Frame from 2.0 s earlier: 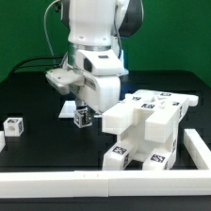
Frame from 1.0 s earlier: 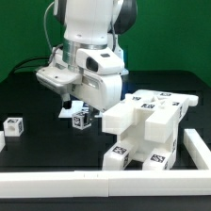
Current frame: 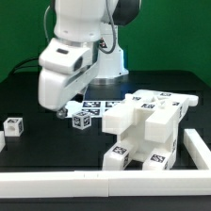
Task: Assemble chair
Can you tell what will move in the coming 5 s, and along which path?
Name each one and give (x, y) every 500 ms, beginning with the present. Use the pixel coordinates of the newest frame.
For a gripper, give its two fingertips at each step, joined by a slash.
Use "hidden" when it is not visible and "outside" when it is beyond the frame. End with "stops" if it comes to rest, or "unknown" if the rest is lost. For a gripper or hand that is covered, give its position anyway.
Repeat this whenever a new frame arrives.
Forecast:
white cube nut with markers: (81, 120) (81, 120) (81, 120) (81, 120) (81, 120) (81, 120) (81, 120) hidden hidden hidden (93, 67)
gripper: (63, 115)/(76, 102) (58, 113)/(82, 104) (57, 108)/(87, 108) (62, 107)/(89, 112) (70, 108)/(93, 114) (64, 105)/(86, 111) (63, 108)/(85, 115) (71, 114)/(91, 122) (75, 116)/(92, 123) (79, 115)/(88, 118) (85, 80)/(95, 80)

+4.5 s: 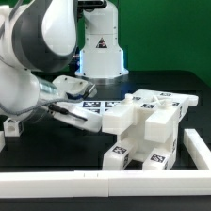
white cube nut with markers: hidden (93, 67) (106, 64) (126, 62) (153, 66) (169, 72) (169, 76) (170, 81) (176, 88) (174, 91) (170, 93)
gripper: (79, 115)/(88, 118) (85, 80)/(95, 80) (98, 69)/(110, 69) (119, 62)/(134, 61) (141, 66)/(157, 64) (167, 77)/(184, 75) (159, 75)/(176, 74) (159, 80)/(177, 79) (170, 91)/(188, 91) (165, 92)/(183, 92) (160, 96)/(178, 96)

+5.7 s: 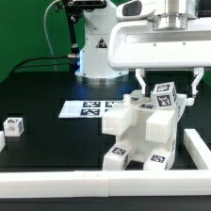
white chair assembly: (147, 129) (147, 129) (147, 129) (147, 129) (148, 128) (152, 128) stops
gripper: (156, 96)/(183, 96) (148, 96)/(189, 96) (140, 82)/(182, 83) (145, 90)/(187, 92) (156, 92)/(176, 93) (159, 91)/(174, 94) (159, 91)/(173, 95) (151, 88)/(187, 95) (148, 89)/(189, 93) (155, 93)/(190, 89) (150, 95)/(180, 92)

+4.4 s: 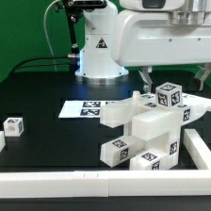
gripper: (154, 92)/(191, 89) (148, 95)/(182, 91) (157, 93)/(174, 93) (157, 92)/(176, 94) (162, 91)/(177, 95) (165, 92)/(176, 96) (156, 89)/(188, 97) (151, 91)/(193, 94) (150, 97)/(191, 95) (159, 96)/(182, 97) (161, 96)/(179, 98)

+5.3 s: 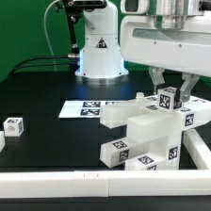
white cube nut with markers: (170, 100) (174, 101) (176, 102) (176, 102) (176, 102) (175, 102) (173, 102) (173, 102) (174, 103) stops
white chair assembly: (155, 130) (160, 132) stops
gripper: (164, 95)/(179, 99) (171, 97)/(179, 100) (167, 95)/(184, 103) (159, 95)/(195, 102) (153, 100)/(197, 102) (164, 100)/(184, 102) (165, 100)/(180, 103) (169, 101)/(177, 105) (163, 98)/(184, 107) (155, 100)/(193, 106) (152, 102)/(196, 104)

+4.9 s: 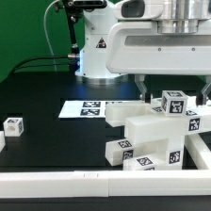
white cube nut with markers: (175, 103) (174, 103) (172, 104) (174, 104) (175, 105) (176, 105) (177, 105) (175, 105) (173, 106) (174, 107) (177, 107)
white chair assembly: (160, 133) (160, 133) (160, 133) (161, 134) (162, 134) (162, 134) (163, 134) (162, 134) (162, 134) (163, 135) (165, 136)
gripper: (152, 102)/(196, 103) (164, 102)/(184, 104) (166, 101)/(180, 105) (174, 102)/(179, 107) (175, 102)/(178, 108) (165, 100)/(190, 109) (156, 104)/(197, 110) (159, 107)/(188, 110) (166, 108)/(181, 111) (172, 109)/(179, 113) (174, 109)/(180, 115)

